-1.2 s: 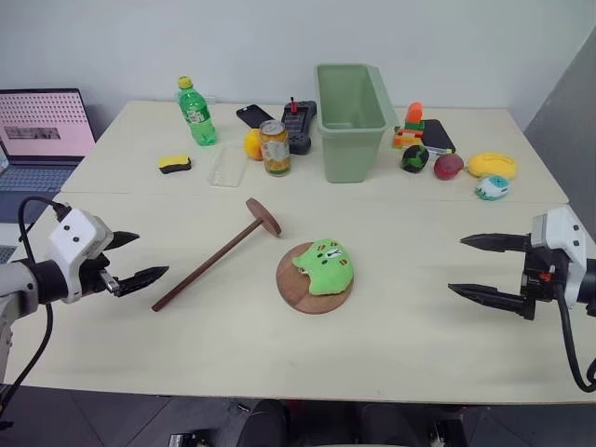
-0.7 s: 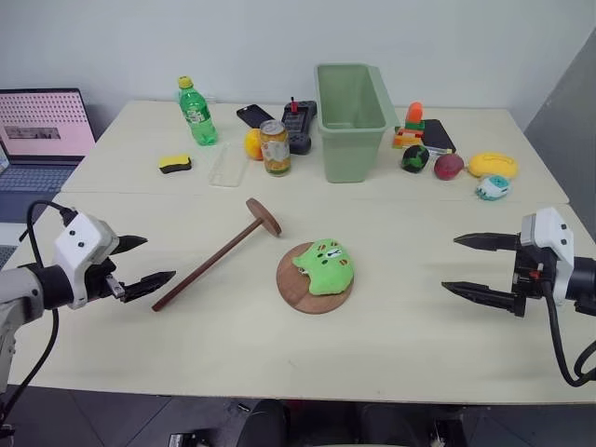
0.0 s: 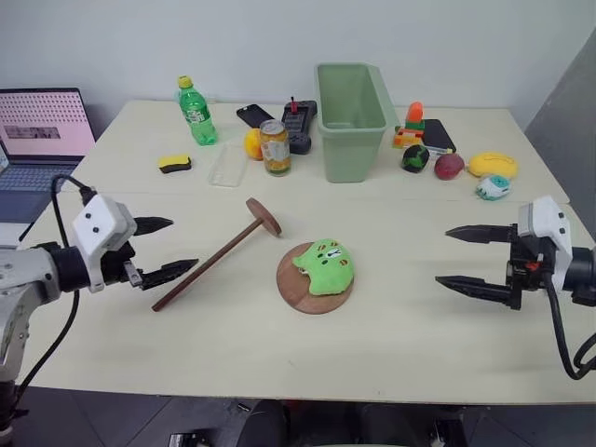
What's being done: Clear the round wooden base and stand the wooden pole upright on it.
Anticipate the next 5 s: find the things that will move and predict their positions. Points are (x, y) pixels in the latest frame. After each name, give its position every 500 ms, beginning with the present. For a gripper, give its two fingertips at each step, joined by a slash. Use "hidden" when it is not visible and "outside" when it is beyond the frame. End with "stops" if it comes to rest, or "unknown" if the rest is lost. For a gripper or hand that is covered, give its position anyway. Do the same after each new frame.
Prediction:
green plush toy: (325, 266) (325, 266) (323, 267) (327, 258) (415, 252) (485, 250) (492, 249) (490, 251) (493, 252) stops
left gripper: (174, 223)/(199, 260) (255, 229)/(266, 276) (276, 236)/(282, 285) (283, 231)/(290, 279) (344, 213)/(351, 264) (391, 204)/(398, 256) (382, 203)/(389, 254) (306, 201)/(318, 245) (255, 219)/(269, 256) (223, 234)/(237, 263) (224, 242)/(234, 260)
right gripper: (445, 233)/(435, 278) (374, 233)/(360, 272) (338, 244)/(321, 277) (335, 245)/(325, 262) (420, 245)/(412, 253) (494, 240)/(480, 244) (506, 224)/(476, 235) (447, 218)/(418, 255) (381, 233)/(363, 280) (340, 251)/(329, 305) (340, 266)/(330, 322)

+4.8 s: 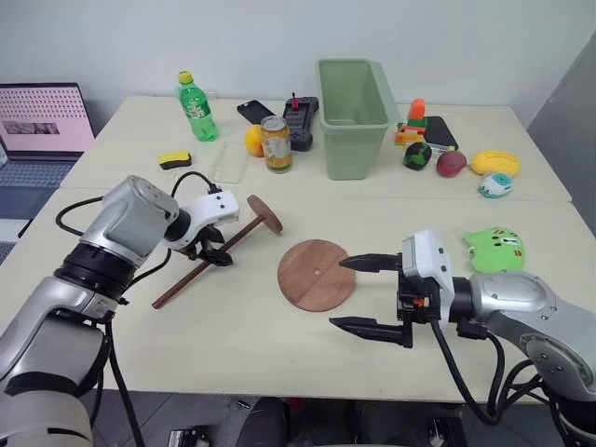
wooden pole with disc top: (225, 249) (228, 249) (271, 178) (319, 156) (333, 180) (337, 189) (335, 191) (325, 196) (317, 199) stops
left gripper: (222, 241)/(233, 263) (226, 244)/(236, 257) (271, 191)/(279, 199) (326, 180)/(332, 186) (340, 201)/(345, 209) (342, 210)/(348, 217) (341, 211)/(347, 218) (333, 215)/(340, 223) (321, 225)/(331, 238) (302, 239)/(315, 264) (288, 242)/(296, 273)
right gripper: (338, 264)/(329, 319) (342, 270)/(332, 326) (363, 267)/(352, 319) (371, 269)/(354, 318) (370, 269)/(352, 314) (371, 271)/(353, 315) (371, 272)/(353, 316) (369, 272)/(352, 317) (368, 270)/(351, 315) (376, 265)/(357, 309) (387, 258)/(368, 301)

